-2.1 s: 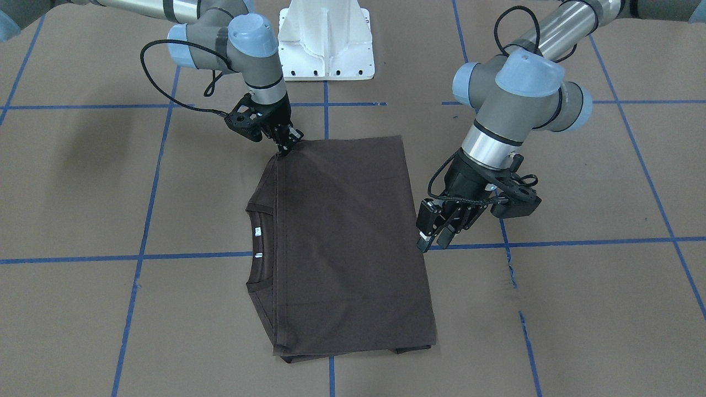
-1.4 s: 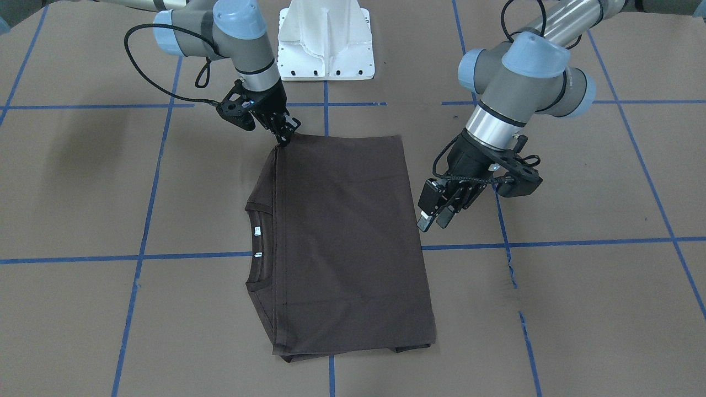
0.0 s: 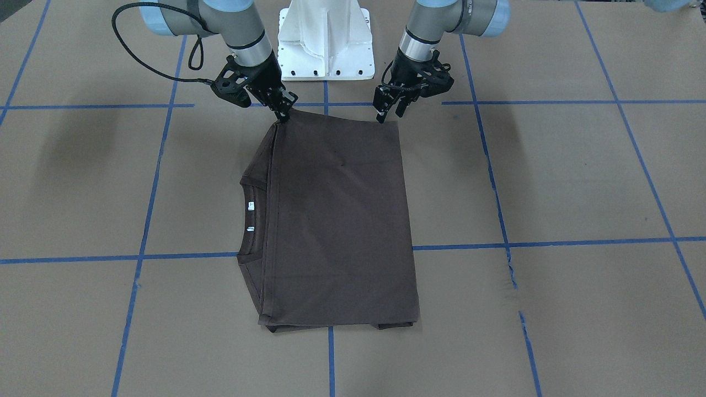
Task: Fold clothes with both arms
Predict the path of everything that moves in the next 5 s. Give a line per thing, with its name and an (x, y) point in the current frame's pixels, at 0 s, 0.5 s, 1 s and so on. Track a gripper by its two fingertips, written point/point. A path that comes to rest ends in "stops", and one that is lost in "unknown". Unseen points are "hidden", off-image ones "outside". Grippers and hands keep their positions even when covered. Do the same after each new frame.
dark brown T-shirt: (332, 224) (331, 223) (331, 221) (327, 209) (323, 197) (320, 198) (319, 212) (318, 230) (318, 238) stops
robot's left gripper: (397, 118)/(380, 123) (399, 121)/(383, 127) (400, 124)/(385, 130) (395, 126)/(385, 129) (376, 105)/(375, 105) (379, 106)/(378, 106) (388, 164)/(387, 165) (386, 251)/(385, 251) (429, 295)/(406, 302) (490, 260)/(464, 260) (648, 237)/(615, 227)
robot's right gripper: (285, 121)/(284, 121) (286, 120)/(284, 119) (286, 119)/(285, 118) (286, 118)/(285, 118) (283, 103)/(282, 102) (267, 101)/(266, 100) (258, 157)/(257, 157) (264, 253)/(261, 251) (245, 310)/(226, 299) (160, 296)/(121, 280) outside

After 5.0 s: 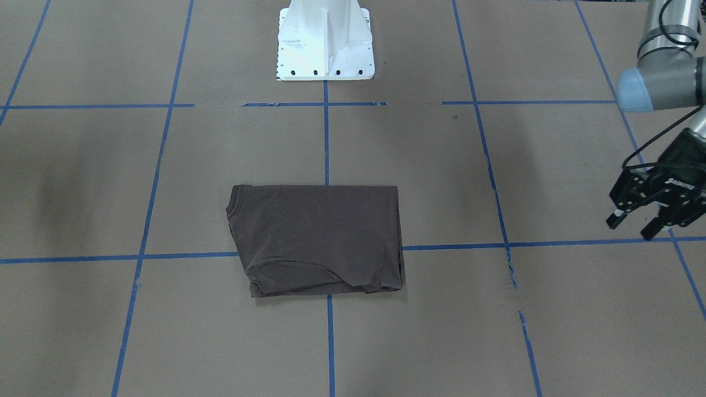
robot's left gripper: (642, 238)/(609, 227) outside/(705, 204) outside outside/(703, 179) outside/(699, 173) outside/(699, 169) outside/(696, 153) outside/(683, 95) outside/(682, 83) outside/(684, 90) outside/(685, 105)

